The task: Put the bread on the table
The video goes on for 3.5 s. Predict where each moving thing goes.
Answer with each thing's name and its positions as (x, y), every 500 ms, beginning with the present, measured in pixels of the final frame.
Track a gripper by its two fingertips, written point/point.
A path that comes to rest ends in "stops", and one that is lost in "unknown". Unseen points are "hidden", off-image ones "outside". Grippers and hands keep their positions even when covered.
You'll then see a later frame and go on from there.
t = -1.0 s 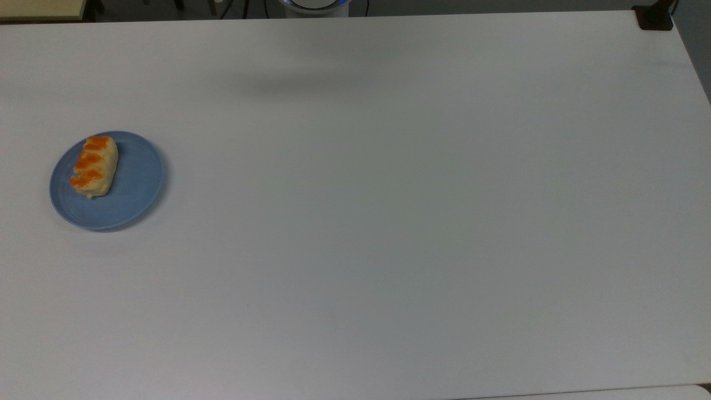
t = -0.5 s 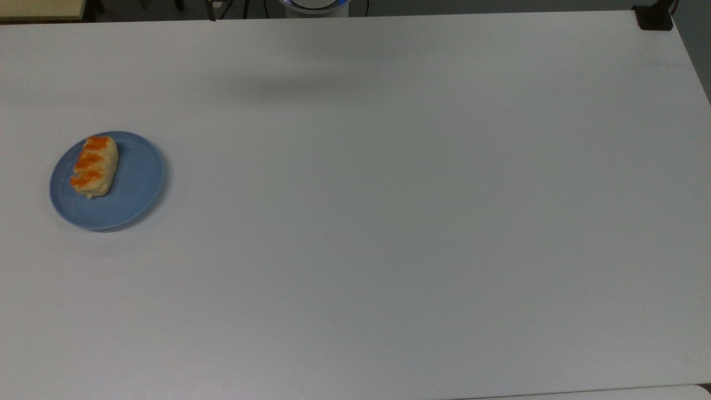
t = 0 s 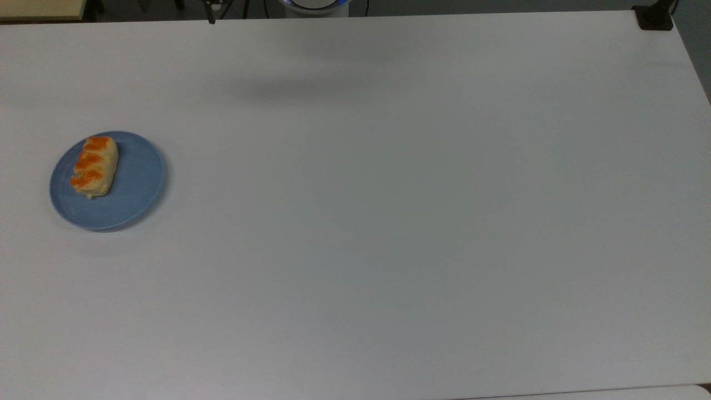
golden bread roll: (96, 166) (96, 166) (96, 166) (96, 166) (92, 170) (276, 159) (413, 161) (432, 176)
gripper: (147, 9)/(209, 19) (65, 81)/(118, 99) (48, 124)/(96, 143) (72, 157)/(117, 172) (89, 172)/(107, 178) (265, 159)/(283, 161) (416, 156)/(436, 156) (418, 175)/(450, 174)

